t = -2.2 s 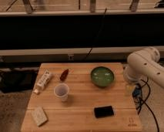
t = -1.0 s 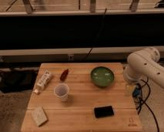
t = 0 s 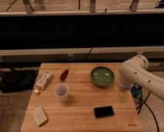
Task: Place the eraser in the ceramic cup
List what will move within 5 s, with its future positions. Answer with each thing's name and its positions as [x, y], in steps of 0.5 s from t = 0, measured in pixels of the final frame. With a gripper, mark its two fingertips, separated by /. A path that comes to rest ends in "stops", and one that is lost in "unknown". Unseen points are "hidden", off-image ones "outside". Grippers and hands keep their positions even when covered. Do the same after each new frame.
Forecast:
robot's right gripper: [121, 101]/[115, 82] [117, 108]/[109, 90] [115, 113]/[105, 95] [114, 117]/[103, 99] [113, 119]/[102, 102] [112, 120]/[100, 103] [111, 120]/[98, 104] [111, 121]/[98, 105] [110, 121]/[97, 105] stops

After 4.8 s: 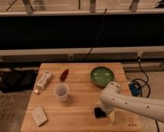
black rectangular eraser: [104, 112] [104, 112] [104, 112] [104, 112] [105, 113] [105, 113] [105, 111] [104, 105] [100, 100] [93, 97] [86, 95]
robot's right gripper: [110, 121]/[97, 106] [110, 121]/[96, 107] [110, 121]/[96, 107] [110, 121]/[96, 108] [107, 119]/[97, 110] [104, 115]/[101, 112] [103, 112]/[102, 111] [102, 106]/[101, 106] [97, 102]/[96, 101] [91, 99]/[90, 99] [84, 97]/[83, 97]

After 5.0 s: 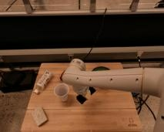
black rectangular eraser: [86, 95] [80, 93] [76, 93] [72, 92] [70, 90] [67, 89] [64, 87] [64, 87] stops
robot's right gripper: [84, 97]/[83, 97] [77, 96]/[76, 95] [73, 95]/[72, 95] [70, 94]/[69, 94] [68, 93]/[66, 93] [65, 91]/[64, 91] [63, 90]/[62, 90] [62, 90]/[61, 89] stops

